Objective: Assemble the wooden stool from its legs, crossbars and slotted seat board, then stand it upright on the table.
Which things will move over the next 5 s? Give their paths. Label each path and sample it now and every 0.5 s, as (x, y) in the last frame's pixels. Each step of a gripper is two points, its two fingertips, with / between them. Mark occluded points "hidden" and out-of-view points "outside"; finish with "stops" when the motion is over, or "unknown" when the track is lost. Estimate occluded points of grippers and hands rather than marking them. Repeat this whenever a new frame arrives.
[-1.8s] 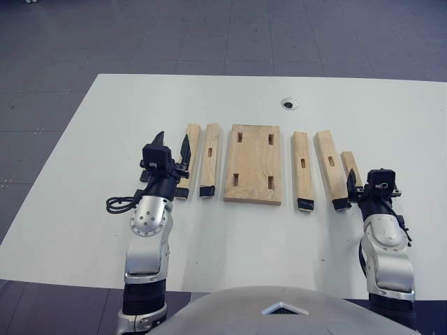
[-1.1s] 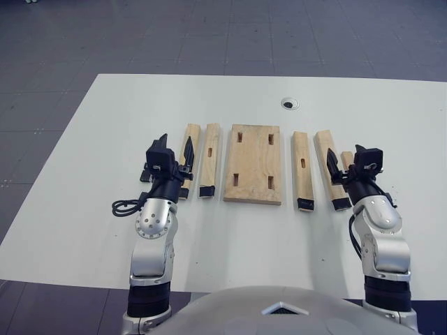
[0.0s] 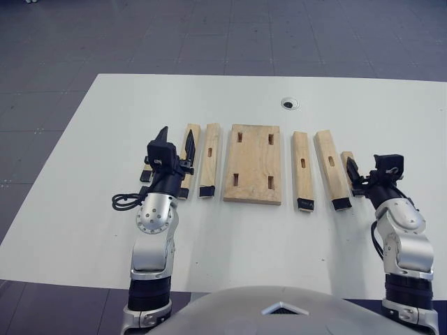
short wooden crossbar with one black end: (353, 173) (353, 173) (355, 155) (316, 136) (276, 118) (254, 103) (256, 111) (259, 121) (201, 105) (171, 115) (169, 129)
left gripper: (167, 126)/(191, 129) (166, 128)/(190, 131) (144, 107)/(170, 108) (191, 102)/(209, 100) (237, 96)/(248, 92) (264, 96)/(270, 91) (258, 98)/(263, 95) (256, 104)/(261, 102) (196, 89)/(201, 86) (166, 101)/(171, 99) (164, 117)/(170, 115)
right gripper: (348, 156)/(375, 155) (343, 179)/(362, 177) (349, 160)/(363, 162) (311, 146)/(326, 143) (274, 131)/(288, 123) (256, 120)/(269, 108) (256, 127)/(269, 116) (258, 135)/(270, 124) (281, 129)/(302, 117) (292, 136)/(315, 125) (292, 144)/(314, 134)

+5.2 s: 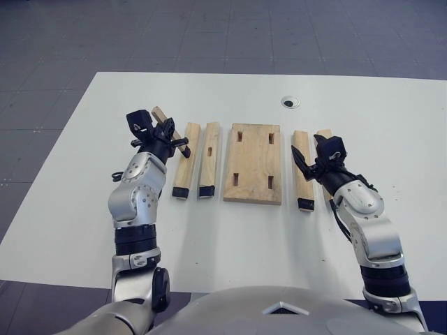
short wooden crossbar with one black end: (171, 132) (172, 129) (173, 140) (169, 153) (161, 156) (162, 156) (164, 155) (163, 155) (161, 155) (159, 157) (158, 154)
slotted wooden leg with black tip: (187, 161) (187, 161) (185, 170) (181, 178) (175, 179) (174, 179) (174, 179) (174, 179) (174, 179) (174, 179) (176, 175)
left gripper: (166, 119)/(172, 118) (167, 116)/(172, 114) (168, 128)/(176, 127) (163, 141)/(171, 140) (156, 154)/(173, 151) (92, 91)/(127, 91) (105, 60)/(134, 55) (109, 53)/(136, 47) (105, 49)/(133, 44) (143, 105)/(166, 103) (93, 15)/(126, 13)
right gripper: (291, 145)/(314, 135) (291, 148)/(313, 137) (292, 148)/(314, 137) (293, 148)/(316, 137) (293, 148)/(316, 137) (293, 152)/(315, 141) (292, 152)/(314, 141) (291, 151)/(314, 140) (290, 150)/(313, 139) (290, 152)/(312, 142) (291, 154)/(313, 144)

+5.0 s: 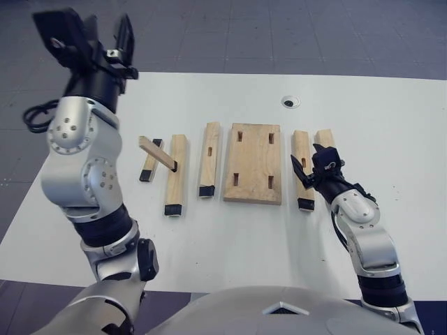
short wooden crossbar with one black end: (158, 154) (170, 153) (163, 154) (155, 132) (176, 76) (239, 66) (253, 73) (254, 78) (263, 87) (277, 80) (275, 81)
slotted wooden leg with black tip: (176, 175) (179, 176) (177, 175) (171, 155) (206, 102) (279, 91) (298, 97) (299, 100) (302, 110) (314, 93) (312, 95)
left gripper: (93, 15)/(126, 13) (112, 176)/(145, 177) (158, 196)/(184, 200) (157, 181)/(178, 182) (182, 139)/(200, 140) (238, 137)/(252, 139) (248, 147)/(262, 149) (251, 147)/(263, 151) (212, 133)/(219, 137) (216, 160)/(243, 172) (217, 172)/(234, 183)
right gripper: (291, 154)/(313, 144) (293, 155)/(314, 144) (293, 154)/(314, 142) (292, 147)/(314, 137) (282, 128)/(298, 121) (268, 117)/(276, 110) (262, 116)/(271, 110) (260, 118)/(268, 114) (269, 122)/(275, 119) (281, 110)/(292, 110) (279, 112)/(291, 112)

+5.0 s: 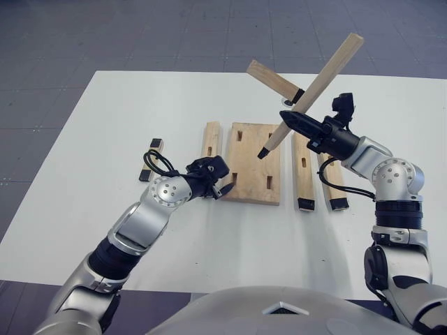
short wooden crossbar with one black end: (275, 81) (272, 85) (248, 103) (241, 110) (244, 115) (243, 126) (245, 123) (252, 120) (250, 125) (253, 127) (258, 125)
slotted wooden leg with black tip: (312, 95) (311, 96) (282, 108) (275, 114) (277, 119) (276, 134) (279, 131) (286, 128) (285, 131) (288, 136) (292, 134)
slotted wooden seat board: (252, 164) (235, 180) (227, 184) (224, 186) (225, 186) (225, 187) (227, 185) (230, 186) (230, 186) (232, 187) (235, 186)
left gripper: (217, 172)/(234, 183) (198, 186)/(212, 198) (189, 181)/(202, 193) (185, 179)/(198, 191) (186, 179)/(199, 191) (187, 180)/(200, 192) (189, 179)/(202, 191) (192, 179)/(205, 191) (193, 179)/(206, 191) (193, 179)/(207, 191) (196, 177)/(210, 188)
right gripper: (279, 112)/(291, 112) (277, 117)/(284, 113) (256, 131)/(263, 124) (250, 138)/(257, 128) (253, 142)/(260, 132) (251, 156)/(261, 143) (253, 153)/(261, 140) (259, 151)/(266, 140) (258, 154)/(265, 142) (257, 168)/(268, 152) (267, 173)/(279, 154)

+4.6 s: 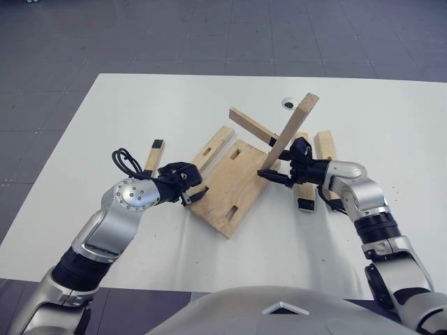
short wooden crossbar with one black end: (254, 127) (259, 124) (265, 121) (254, 107) (240, 104) (241, 103) (242, 101) (244, 101) (247, 102) stops
slotted wooden leg with black tip: (288, 137) (293, 133) (298, 130) (288, 108) (274, 92) (276, 95) (276, 94) (279, 94) (282, 95) stops
slotted wooden seat board: (233, 188) (235, 186) (238, 184) (240, 174) (255, 172) (248, 170) (248, 168) (249, 168) stops
left gripper: (193, 179)/(207, 191) (197, 177)/(210, 187) (200, 174)/(214, 184) (208, 170)/(221, 182) (229, 175)/(243, 187) (218, 173)/(233, 185) (217, 170)/(232, 182) (219, 170)/(234, 182) (220, 170)/(235, 182) (220, 163)/(236, 175) (211, 127)/(234, 144)
right gripper: (257, 172)/(269, 154) (270, 173)/(282, 154) (283, 174)/(295, 154) (275, 153)/(291, 135) (279, 120)/(297, 105) outside (261, 0)/(277, 0) outside outside outside outside

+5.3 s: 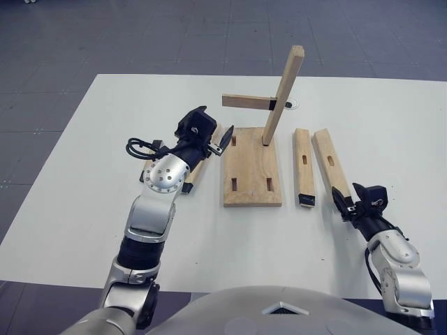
slotted wooden leg with black tip: (333, 169) (334, 168) (351, 77) (257, 49) (200, 61) (188, 65) (185, 67) (164, 69) (165, 80) (168, 88) (169, 93)
left gripper: (206, 106)/(233, 125) (208, 112)/(235, 130) (204, 111)/(229, 123) (224, 99)/(239, 98) (229, 82)/(241, 78) (230, 81)/(239, 78) (230, 84)/(238, 82) (213, 86)/(221, 83) (211, 104)/(221, 111) (211, 113)/(222, 121) (212, 117)/(223, 126)
right gripper: (332, 187)/(353, 183) (332, 189)/(352, 186) (344, 114)/(365, 115) (276, 98)/(293, 92) (244, 119)/(257, 109) (239, 125)/(250, 115) (237, 127)/(248, 117) (247, 149)/(254, 137) (259, 170)/(270, 152) (268, 177)/(271, 161) (274, 181)/(267, 167)

